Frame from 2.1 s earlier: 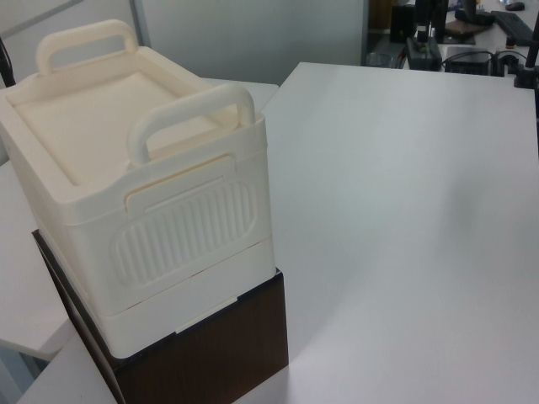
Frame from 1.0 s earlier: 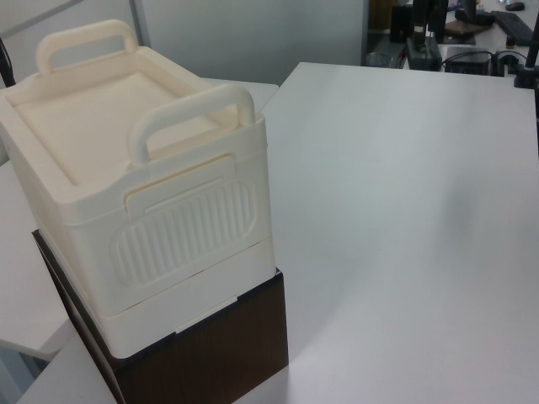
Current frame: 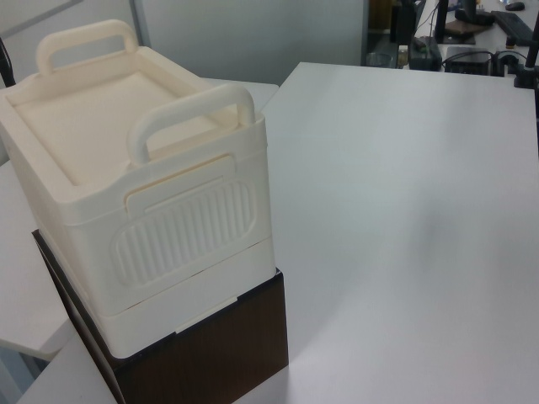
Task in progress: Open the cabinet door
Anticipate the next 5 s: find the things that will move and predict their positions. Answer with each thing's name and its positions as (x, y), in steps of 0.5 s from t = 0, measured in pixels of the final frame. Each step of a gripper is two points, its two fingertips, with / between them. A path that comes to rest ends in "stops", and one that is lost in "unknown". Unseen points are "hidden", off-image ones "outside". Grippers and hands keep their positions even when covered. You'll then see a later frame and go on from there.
gripper: (408, 57)/(404, 65) (372, 61)/(381, 70) (323, 110)/(340, 130) (287, 119)/(307, 146) (272, 133)/(293, 162) (270, 159)/(294, 190) (258, 183)/(271, 203) (256, 186)/(267, 203) (254, 187)/(261, 199) (255, 190)/(261, 199) (259, 188)/(263, 196)

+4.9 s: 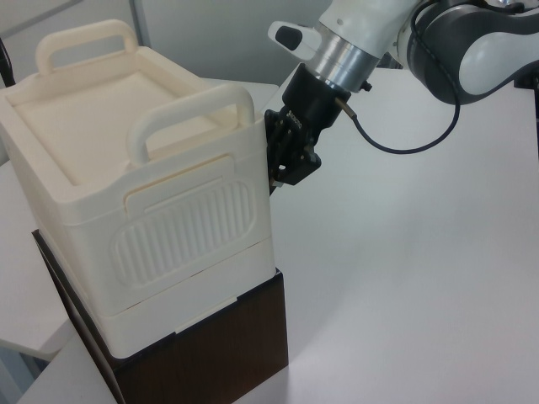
gripper: (257, 187)/(262, 195) (270, 187)/(274, 194) (275, 188)/(280, 198) (261, 179)/(266, 188) (262, 183)/(265, 189) (260, 179)/(267, 192) (260, 179)/(267, 193) (258, 190)/(265, 204) (257, 192)/(260, 199) stops

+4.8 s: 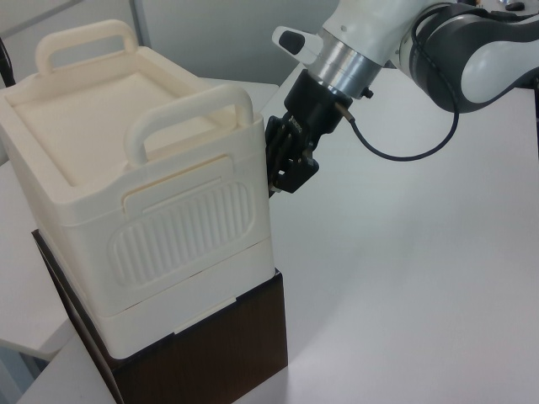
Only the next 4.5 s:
cream plastic cabinet door: hidden hidden (224, 152) (241, 141) (247, 132) (249, 127) stops
gripper: (257, 193)/(260, 199) (262, 191)/(265, 198) (279, 181)/(282, 188) (317, 159)/(319, 163) (334, 135)/(338, 147) (375, 106)/(379, 125) (409, 67)/(405, 84) (434, 33)/(423, 47) (449, 15)/(432, 31) (448, 15)/(433, 31)

